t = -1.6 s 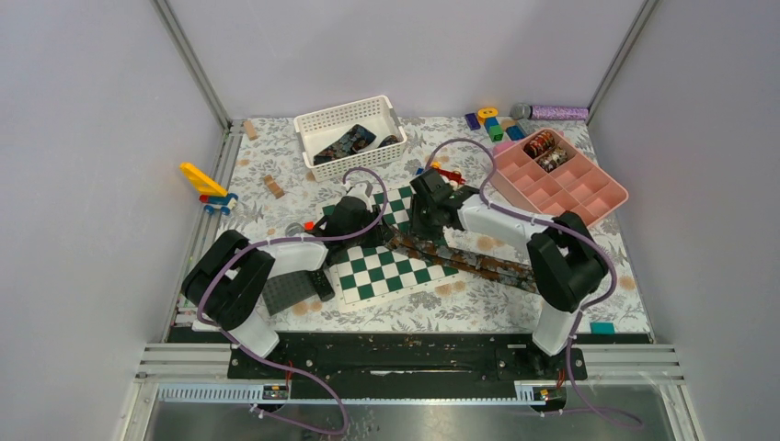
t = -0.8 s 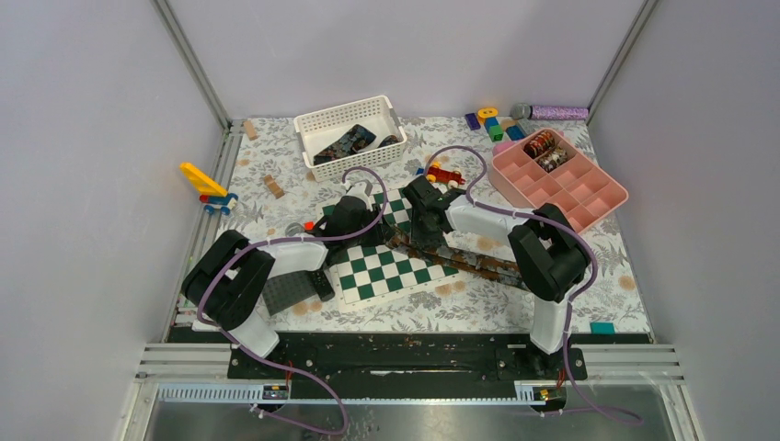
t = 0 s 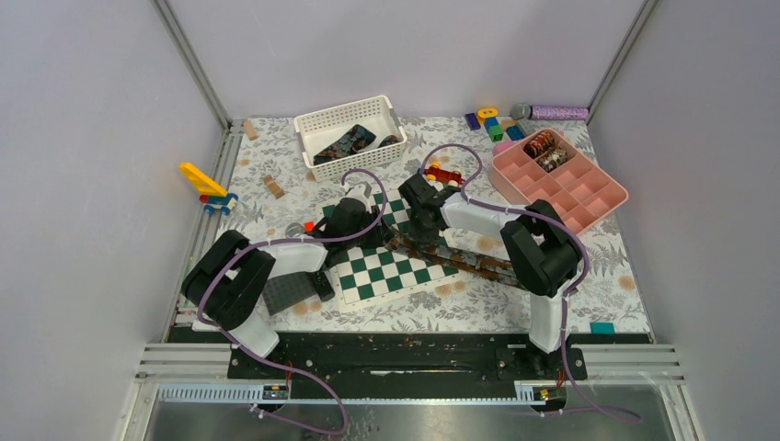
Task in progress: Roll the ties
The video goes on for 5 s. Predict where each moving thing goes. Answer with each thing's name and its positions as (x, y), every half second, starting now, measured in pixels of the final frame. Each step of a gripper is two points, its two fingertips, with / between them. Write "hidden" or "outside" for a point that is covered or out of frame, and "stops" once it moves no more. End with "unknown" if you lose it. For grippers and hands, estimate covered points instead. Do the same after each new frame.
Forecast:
robot's left gripper: (386, 235)/(393, 235) (386, 235)/(393, 235) (386, 236)/(394, 234) (386, 235)/(395, 234) (387, 235)/(394, 234) (386, 236)/(391, 236) (386, 236)/(392, 236) (384, 234)/(391, 235) (389, 237)/(395, 240) (394, 241)/(400, 244) (397, 244)/(406, 251)
robot's right gripper: (416, 243)/(417, 243) (416, 243)/(416, 243) (417, 245)/(417, 245) (416, 252)/(416, 252) (417, 251)/(417, 251) (416, 234)/(423, 234) (431, 239)/(436, 240) (454, 218)/(460, 219) (467, 211)/(473, 213) (473, 210)/(480, 212) (473, 212)/(483, 215)

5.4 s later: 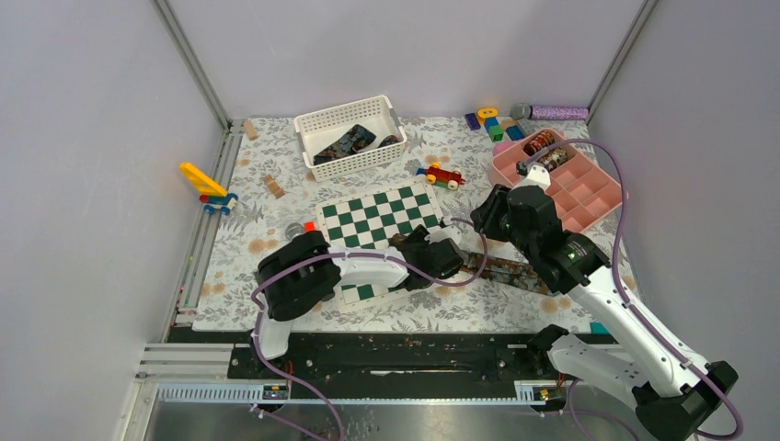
robot's left gripper: (402, 245)/(414, 256) (402, 245)/(416, 256) (403, 238)/(421, 252) (400, 226)/(420, 236) (357, 222)/(376, 222) (371, 227)/(387, 226) (375, 232)/(390, 231) (379, 236)/(392, 236) (383, 242)/(399, 242) (392, 244)/(406, 243) (396, 249)/(409, 249)
robot's right gripper: (472, 212)/(483, 215) (475, 190)/(488, 193) (478, 174)/(492, 177) (493, 145)/(509, 148) (449, 193)/(458, 196) (397, 245)/(398, 245) (399, 241)/(403, 242) (404, 244)/(408, 245) (411, 248)/(414, 249) stops

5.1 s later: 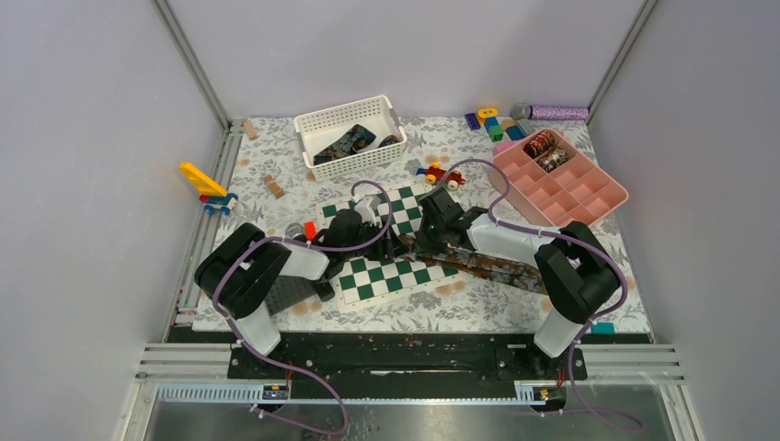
brown floral tie: (483, 266) (483, 266) (483, 266) (476, 260) (465, 253) (460, 249) stops
robot's left gripper: (396, 249)/(409, 249) (400, 248)/(411, 248) (402, 248)/(410, 247) (391, 238)/(401, 237) (381, 229)/(391, 230) (374, 227)/(385, 229) (374, 224)/(384, 227) (378, 224)/(388, 229) (385, 224)/(401, 232) (394, 227)/(410, 236) (400, 232)/(419, 241)
robot's right gripper: (414, 249)/(417, 250) (415, 249)/(418, 250) (415, 239)/(421, 240) (437, 207)/(446, 209) (446, 217)/(455, 219) (457, 217)/(467, 219) (465, 219)/(474, 220) (470, 217)/(480, 218) stops

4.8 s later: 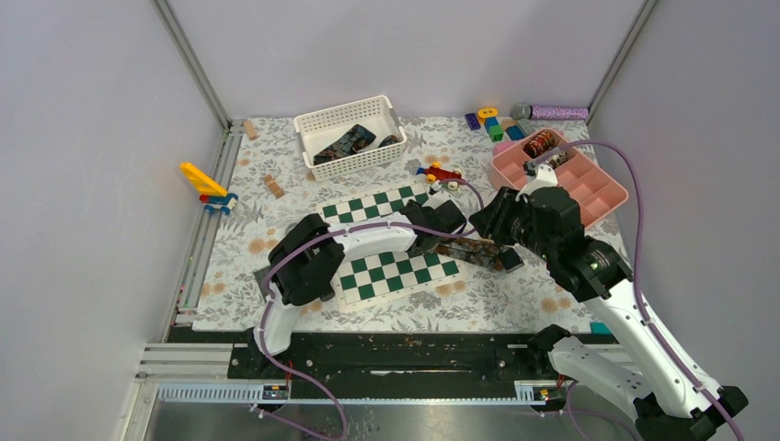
robot's left gripper: (399, 231)/(416, 240) (399, 230)/(418, 239) (401, 220)/(426, 229) (357, 216)/(384, 215) (353, 218)/(375, 213) (367, 217)/(386, 213) (372, 222)/(390, 218) (378, 229)/(394, 226) (380, 230)/(396, 226) (386, 229)/(400, 226) (390, 231)/(401, 229)
robot's right gripper: (471, 216)/(481, 218) (477, 205)/(488, 206) (497, 176)/(511, 179) (469, 183)/(482, 185) (411, 231)/(421, 233) (400, 226)/(407, 228) (401, 226)/(406, 228) (406, 224)/(411, 225) stops

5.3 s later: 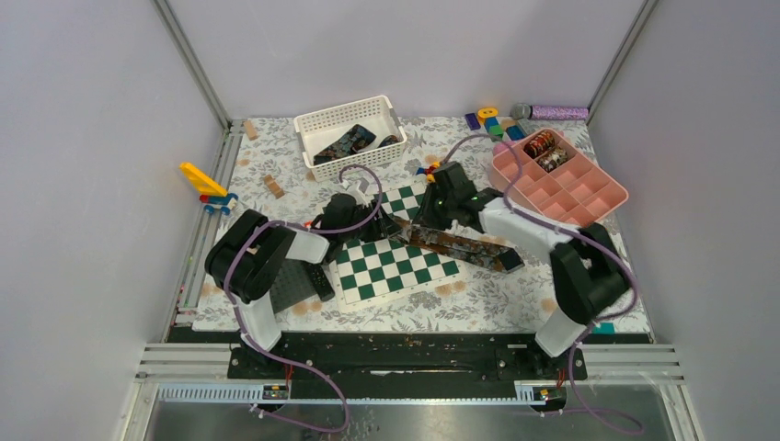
robot's left gripper: (391, 230)/(401, 228) (394, 222)/(406, 222) (392, 223)/(403, 225) (396, 222)/(405, 227) (400, 225)/(408, 230) (404, 226)/(417, 235) (412, 229)/(427, 239) (421, 232)/(438, 243) (428, 233)/(446, 243) (420, 231)/(439, 240) (399, 221)/(420, 228)
robot's right gripper: (414, 221)/(421, 223) (450, 198)/(459, 200) (461, 206)/(471, 209) (470, 208)/(480, 210) (481, 205)/(492, 208) (482, 206)/(493, 210) (485, 203)/(497, 205) (478, 199)/(490, 200) (476, 199)/(488, 200) (485, 173)/(497, 173) (490, 188)/(503, 193)

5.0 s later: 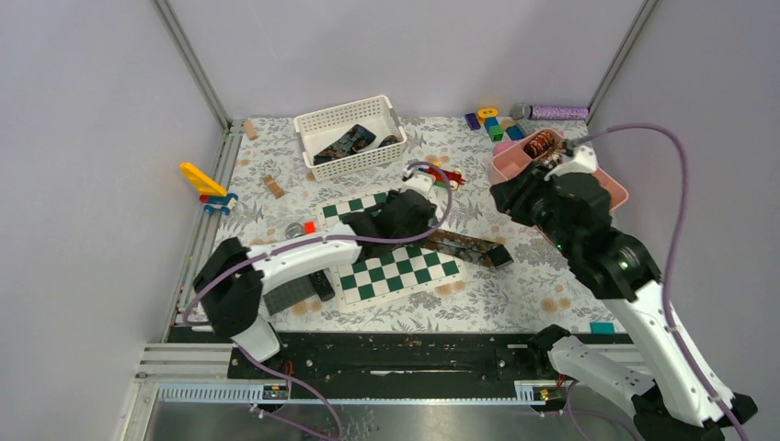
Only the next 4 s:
robot's left gripper: (402, 221)/(422, 229) (366, 220)/(385, 219) (375, 217)/(394, 215) (383, 225)/(400, 224) (395, 226)/(414, 225) (400, 231)/(417, 230) (405, 233)/(421, 232) (409, 237)/(423, 236) (412, 238)/(424, 237)
robot's right gripper: (492, 186)/(505, 190) (432, 218)/(441, 222) (410, 230)/(415, 232) (417, 232)/(421, 234) (423, 234)/(427, 236) stops

